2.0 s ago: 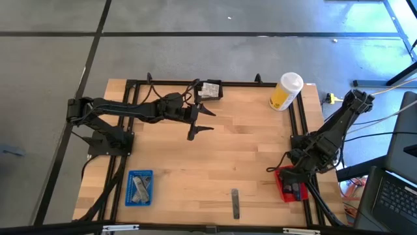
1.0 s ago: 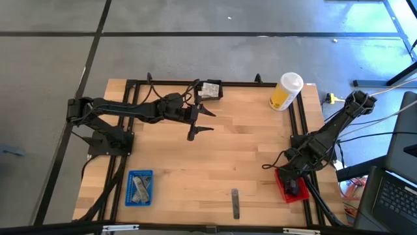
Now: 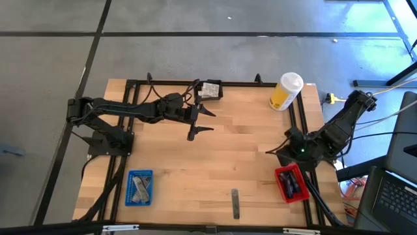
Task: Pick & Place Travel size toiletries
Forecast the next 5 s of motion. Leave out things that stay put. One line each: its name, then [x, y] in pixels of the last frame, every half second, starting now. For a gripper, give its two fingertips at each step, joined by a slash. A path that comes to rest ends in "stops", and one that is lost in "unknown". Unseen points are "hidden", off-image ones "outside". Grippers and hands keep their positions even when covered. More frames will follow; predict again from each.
gray toiletry packet: [235, 204] [235, 204] [235, 204] [235, 204] [234, 200] [232, 195] [227, 170] [228, 152] [233, 153] stops
robot's left gripper: [216, 117]/[214, 129] [216, 117]/[214, 129] [215, 118]/[214, 129] [216, 120]/[214, 131] [216, 120]/[214, 131] [216, 120]/[214, 131] [215, 121]/[213, 132] [210, 129]/[208, 139] [210, 143]/[206, 154] [214, 152]/[211, 163] [210, 160]/[207, 171]
robot's right gripper: [279, 154]/[280, 153] [262, 136]/[262, 135] [240, 163]/[240, 162] [237, 190]/[237, 190] [233, 196]/[233, 196] [231, 188]/[231, 188] [229, 161]/[229, 161] [233, 147]/[233, 147] [240, 143]/[240, 143] [236, 143]/[236, 143] [237, 146]/[237, 146]

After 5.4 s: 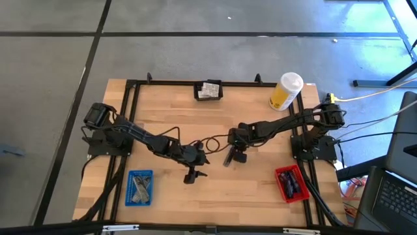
gray toiletry packet: [232, 153] [231, 149] [232, 149] [232, 148] [233, 148] [232, 149] [231, 151] [227, 154] [220, 158] [213, 159] [213, 159]
robot's left gripper: [209, 164]/[207, 175] [212, 156]/[212, 167] [217, 156]/[218, 168] [226, 155]/[229, 166] [228, 157]/[231, 165] [226, 154]/[229, 161] [226, 155]/[227, 157] [225, 157]/[225, 157] [216, 160]/[216, 160] [209, 161]/[209, 161] [208, 163]/[208, 164]
robot's right gripper: [235, 147]/[235, 147] [236, 144]/[236, 144] [235, 135]/[235, 135] [236, 130]/[236, 130] [236, 129]/[236, 129] [236, 131]/[236, 131] [236, 134]/[236, 134] [236, 137]/[236, 137] [237, 137]/[237, 137] [238, 154]/[238, 154] [233, 166]/[233, 164]

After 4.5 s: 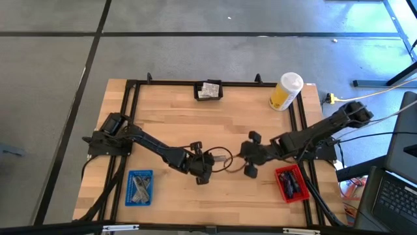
robot's left gripper: [209, 161]/[209, 161] [208, 163]/[208, 164] [206, 161]/[206, 168] [205, 159]/[205, 165] [205, 159]/[205, 162] [204, 163]/[204, 163] [203, 166]/[203, 166] [203, 168]/[203, 168] [204, 169]/[204, 169] [203, 170]/[203, 172] [204, 170]/[202, 179]
robot's right gripper: [238, 154]/[238, 154] [233, 166]/[233, 164] [232, 165]/[232, 161] [232, 165]/[232, 162] [231, 165]/[231, 163] [232, 167]/[232, 166] [224, 171]/[224, 166] [222, 168]/[222, 162] [220, 165]/[220, 164] [221, 170]/[221, 169] [223, 170]/[223, 170]

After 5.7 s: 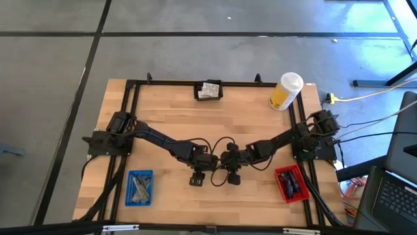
robot's left gripper: [205, 166]/[204, 176] [204, 165]/[202, 175] [204, 164]/[204, 170] [203, 168]/[203, 169] [203, 172]/[203, 172] [204, 170]/[204, 170] [205, 167]/[204, 171] [211, 159]/[211, 161] [192, 135]/[192, 135] [175, 124]/[175, 124] [176, 121]/[176, 122]
robot's right gripper: [221, 168]/[221, 168] [220, 168]/[220, 166] [222, 172]/[222, 162] [224, 176]/[223, 168] [224, 173]/[224, 167] [223, 172]/[222, 169] [224, 170]/[224, 169] [226, 167]/[226, 167] [240, 149]/[240, 149] [252, 140]/[252, 140] [252, 138]/[252, 136]

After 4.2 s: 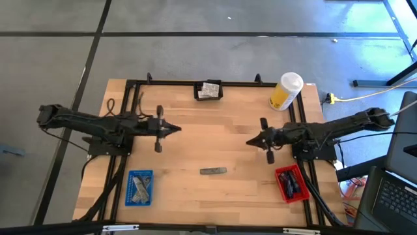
robot's left gripper: [183, 130]/[183, 130] [174, 123]/[174, 123] [176, 121]/[176, 123] [181, 128]/[181, 130] [193, 141]/[193, 148] [203, 157]/[202, 165] [208, 166]/[206, 174] [207, 169]/[205, 177] stops
robot's right gripper: [245, 144]/[245, 144] [253, 138]/[253, 137] [252, 139]/[252, 136] [245, 141]/[245, 138] [233, 163]/[233, 162] [229, 164]/[230, 163] [226, 172]/[225, 164] [225, 175]/[224, 166] [225, 175]/[224, 168] [223, 171]/[223, 170] [223, 166]/[223, 166]

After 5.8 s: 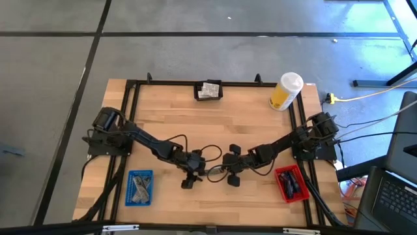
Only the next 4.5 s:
robot's left gripper: [204, 173]/[202, 180] [200, 171]/[198, 181] [198, 167]/[196, 178] [201, 168]/[200, 179] [201, 165]/[201, 173] [201, 166]/[201, 169] [202, 171]/[202, 171] [204, 178]/[204, 178] stops
robot's right gripper: [224, 169]/[224, 169] [224, 169]/[224, 169] [224, 170]/[224, 170] [224, 170]/[224, 170] [224, 170]/[224, 170] [224, 170]/[224, 170] [224, 170]/[224, 170] [224, 174]/[224, 174] [220, 177]/[220, 176] [220, 178]/[220, 176]

